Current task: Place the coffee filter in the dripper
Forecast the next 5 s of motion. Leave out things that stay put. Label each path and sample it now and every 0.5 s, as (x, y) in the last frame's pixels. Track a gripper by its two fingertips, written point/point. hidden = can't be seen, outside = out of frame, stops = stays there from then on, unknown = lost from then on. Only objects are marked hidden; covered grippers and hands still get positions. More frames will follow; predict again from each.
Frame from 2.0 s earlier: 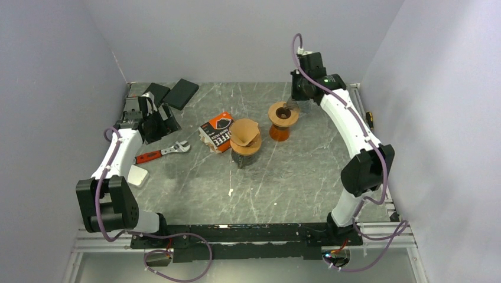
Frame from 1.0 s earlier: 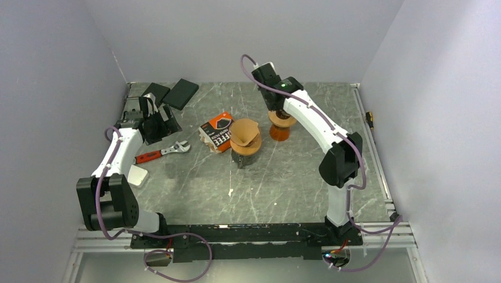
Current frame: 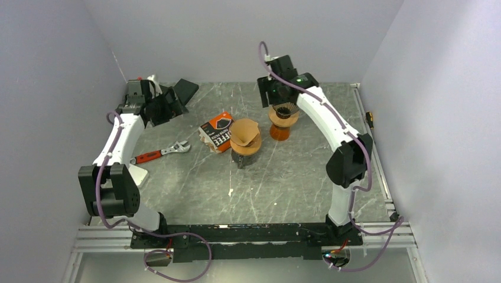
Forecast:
robot's left gripper: (170, 119)/(188, 111) (206, 93)/(224, 91) (202, 96)/(222, 94) (181, 132)/(197, 123) (191, 140)/(198, 131) (196, 135)/(198, 131) (200, 136)/(202, 132) (201, 135)/(203, 131) stops
robot's right gripper: (264, 104)/(279, 101) (285, 98)/(302, 99) (293, 98)/(309, 102) stops

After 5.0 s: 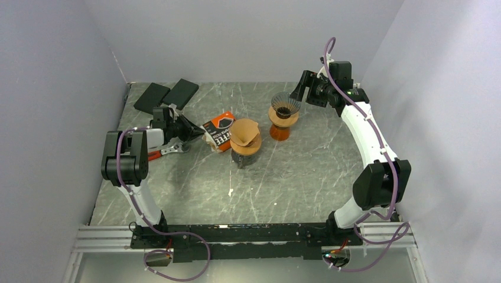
white paper coffee filter: (211, 137) (211, 138) (210, 138) (205, 138) (196, 133) (188, 127) (197, 112) (221, 91) (240, 101) (247, 104) (247, 103)
robot's left gripper: (203, 133)/(205, 131) (203, 134)/(205, 130) (204, 132)/(204, 132) (197, 134)/(197, 134) (191, 138)/(191, 138) (178, 127)/(178, 127) (184, 107)/(184, 107) (204, 82)/(204, 82) (226, 98)/(226, 98) (231, 101)/(231, 101) (232, 100)/(232, 100)
robot's right gripper: (291, 96)/(306, 100) (291, 95)/(306, 99) (291, 95)/(306, 99) (291, 95)/(306, 99) (291, 95)/(306, 99) (292, 90)/(308, 94) (291, 88)/(307, 92) (283, 84)/(299, 86) (277, 84)/(286, 81) (262, 100)/(267, 90) (258, 105)/(265, 95)

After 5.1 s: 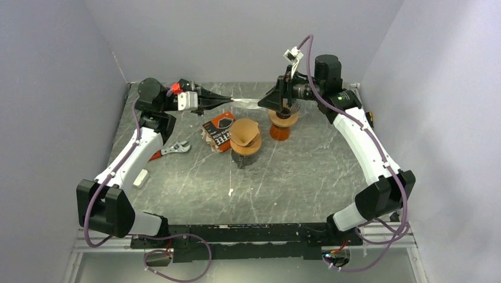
white paper coffee filter: (247, 103) (248, 104) (249, 104) (250, 103) (253, 105) (255, 102) (259, 93) (272, 80) (293, 86) (292, 94) (288, 99)
robot's left gripper: (233, 100)/(233, 100) (234, 103)/(234, 103) (235, 101)/(235, 101) (237, 100)/(237, 100) (239, 95)/(239, 95) (240, 96)/(240, 96) (238, 80)/(243, 106) (222, 63)/(239, 77) (225, 72)/(242, 77) (247, 86)/(265, 88) (263, 89)/(281, 89)
robot's right gripper: (258, 103)/(266, 94) (259, 101)/(267, 91) (258, 103)/(267, 93) (255, 105)/(264, 95) (255, 106)/(264, 94) (261, 98)/(265, 94) (263, 95)/(263, 95) (285, 77)/(285, 77) (298, 86)/(298, 86) (296, 93)/(296, 93) (294, 98)/(294, 98)

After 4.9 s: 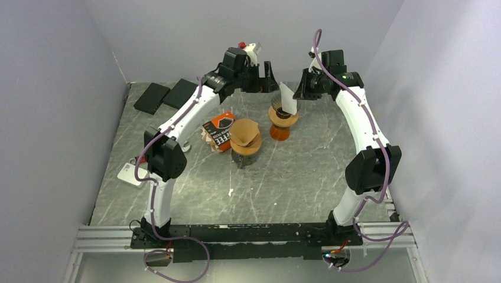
robot's left gripper: (260, 88)/(279, 88) (267, 94)/(285, 95) (269, 95)/(282, 96) (271, 96)/(282, 98) (270, 100)/(281, 101) stops
robot's right gripper: (294, 97)/(294, 97) (292, 99)/(292, 99) (288, 99)/(299, 101) (287, 97)/(303, 99) (290, 101)/(300, 102) (289, 101)/(304, 103) (285, 106)/(299, 107) (288, 108)/(295, 109) (282, 108)/(298, 109) (284, 111)/(298, 111) (284, 112)/(298, 112)

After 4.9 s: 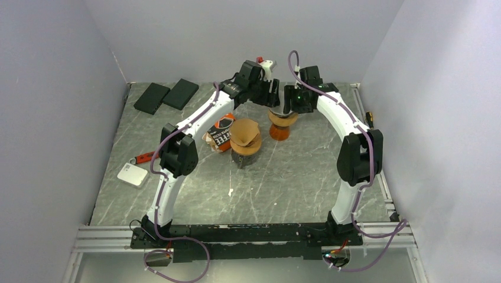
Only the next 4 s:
robot's left gripper: (267, 100)/(280, 104) (266, 100)/(280, 104) (263, 100)/(281, 105) (258, 82)/(275, 89) (192, 102)/(212, 102) (162, 135)/(184, 131) (154, 145)/(176, 141) (152, 149)/(174, 145) (153, 141)/(174, 137)
robot's right gripper: (284, 112)/(298, 112) (285, 106)/(302, 106) (289, 99)/(306, 100) (294, 88)/(315, 90) (312, 89)/(334, 95) (329, 112)/(350, 123) (333, 144)/(353, 156) (333, 148)/(353, 159) (326, 137)/(347, 143)

